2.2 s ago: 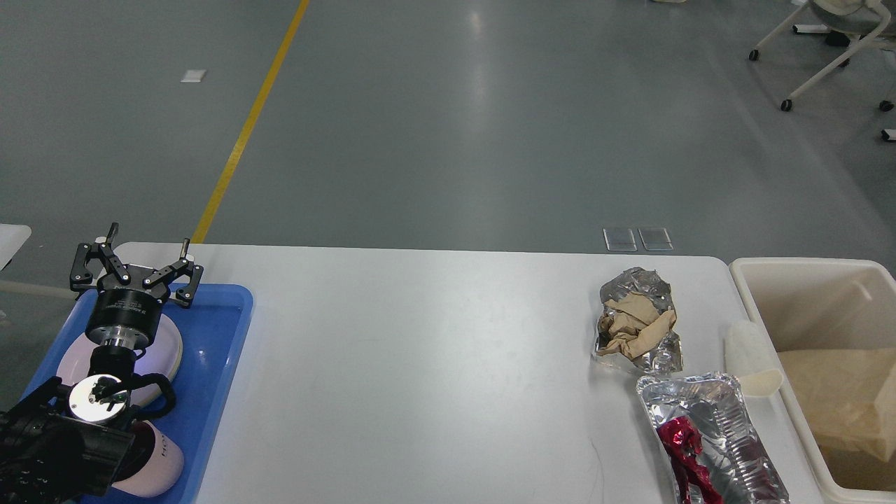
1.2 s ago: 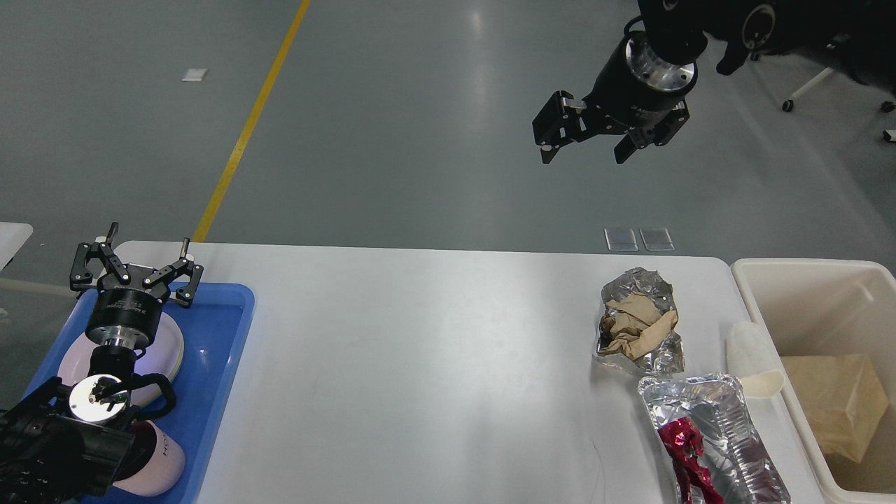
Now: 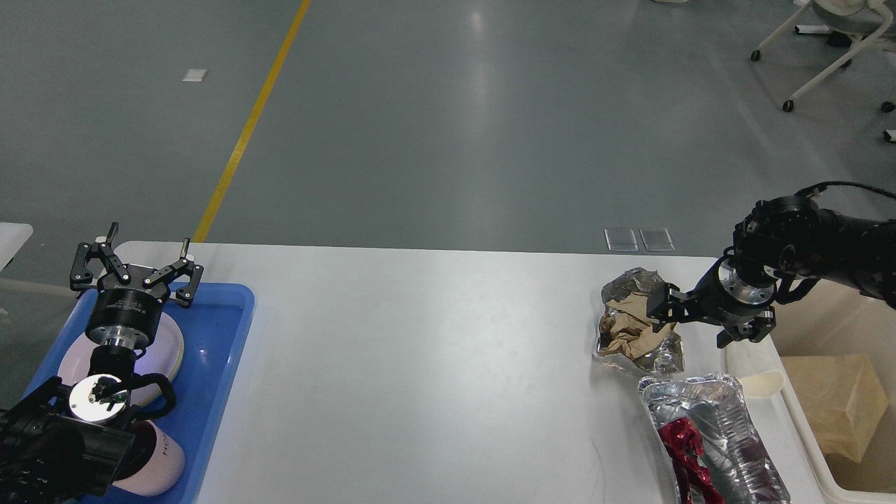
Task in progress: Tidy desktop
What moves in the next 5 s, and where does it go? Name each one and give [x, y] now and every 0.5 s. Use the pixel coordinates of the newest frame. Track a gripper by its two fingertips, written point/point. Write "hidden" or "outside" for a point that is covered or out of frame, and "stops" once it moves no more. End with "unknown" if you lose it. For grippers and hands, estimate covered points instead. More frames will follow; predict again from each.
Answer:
crumpled foil with brown paper: [638, 322] [638, 322] [636, 321] [632, 324] [622, 294] [637, 193] [708, 175] [799, 267] [826, 365] [791, 343] hidden
crushed red can: [689, 462] [689, 462] [692, 463] [692, 442] [701, 465] stops
brown paper bag: [833, 402] [833, 402] [833, 402] [833, 402] [833, 402] [833, 402] [833, 402] [833, 402] [835, 409] [834, 405] [827, 385]
robot's right gripper: [654, 331]/[712, 344] [663, 354]/[720, 366] [667, 364]/[693, 369] [665, 370]/[665, 370] [650, 347]/[650, 347] [664, 256]/[664, 256] [737, 140]/[737, 140] [869, 305]/[869, 305] [868, 354]/outside [734, 221]/[780, 254] [505, 179]/[561, 184]

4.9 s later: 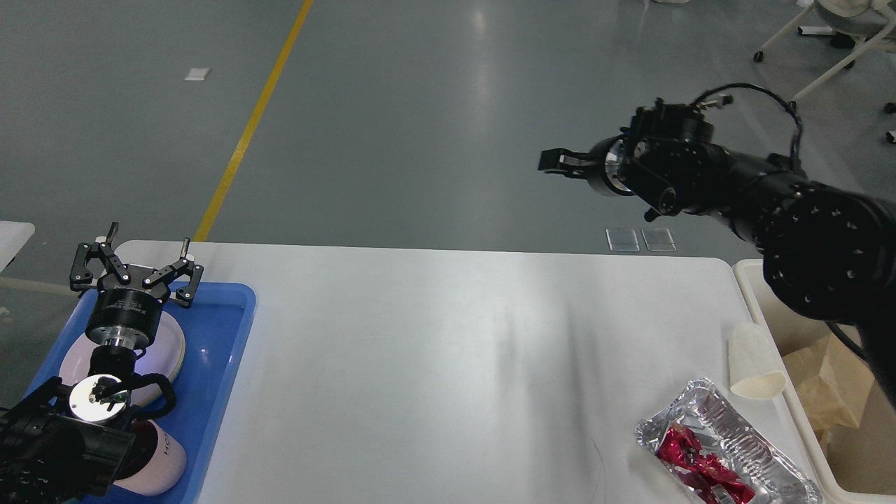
aluminium foil tray: [725, 449] [725, 449] [725, 449] [725, 449] [725, 449] [725, 449] [741, 439] [771, 419] [806, 379] [792, 235] [817, 220]
crushed red can: [701, 465] [701, 465] [701, 465] [701, 465] [701, 465] [701, 465] [724, 446] [766, 410] [808, 360] [802, 223] [829, 237]
robot's right gripper: [525, 173]/[579, 181] [484, 197]/[549, 199] [538, 221]/[602, 228] [603, 337]/[659, 354] [627, 379]/[682, 398] [666, 406]/[666, 406] [661, 392]/[661, 392] [671, 372]/[671, 372] [721, 330]/[721, 330] [692, 181]/[692, 181] [702, 167]/[702, 167]

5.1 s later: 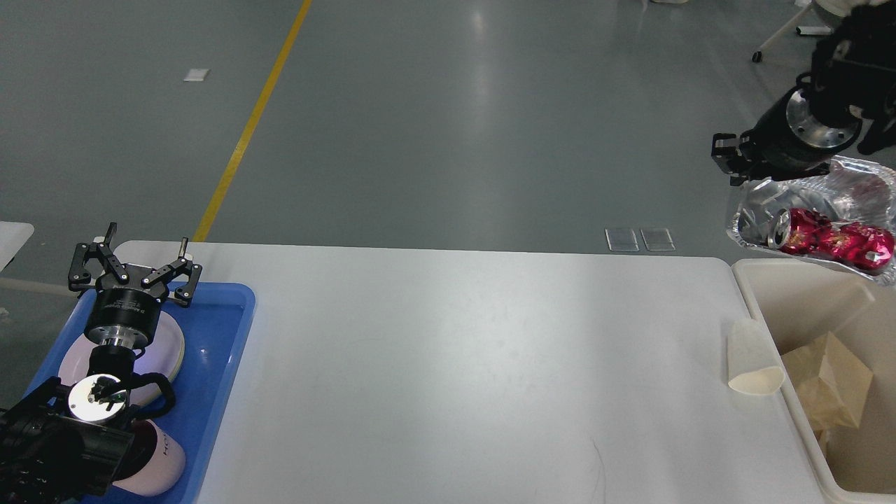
aluminium foil tray: [822, 217] [879, 312] [864, 449] [876, 471] stops
crushed red can: [834, 239] [895, 333] hidden hidden hidden hidden hidden hidden hidden hidden hidden
white paper cup: [752, 358] [752, 358] [752, 358] [752, 358] [752, 358] [752, 358] [752, 358] [746, 357] [734, 308] [721, 220] [754, 172]
robot's right gripper: [731, 181]/[731, 181] [827, 278]/[840, 281] [821, 278]/[888, 299] [701, 186]/[757, 205] [590, 231]/[656, 232] [651, 277]/[713, 281] [716, 327]/[776, 331] [733, 347]/[755, 349] [731, 334]/[731, 334] [719, 217]/[719, 217] [736, 142]/[736, 142]

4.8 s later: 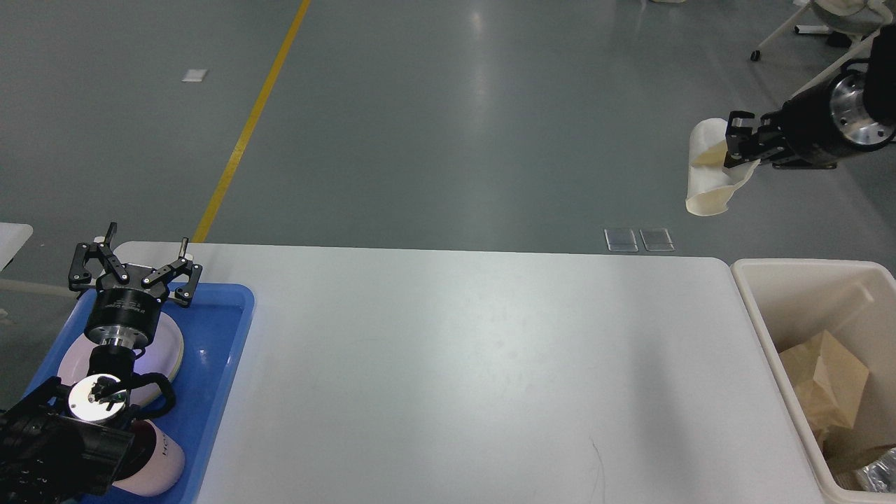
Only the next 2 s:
white paper cup: [715, 168] [831, 179] [879, 316] hidden hidden
robot's right gripper: [722, 154]/[722, 154] [848, 173]/[848, 173] outside [877, 312]/outside [774, 141]/[750, 195]

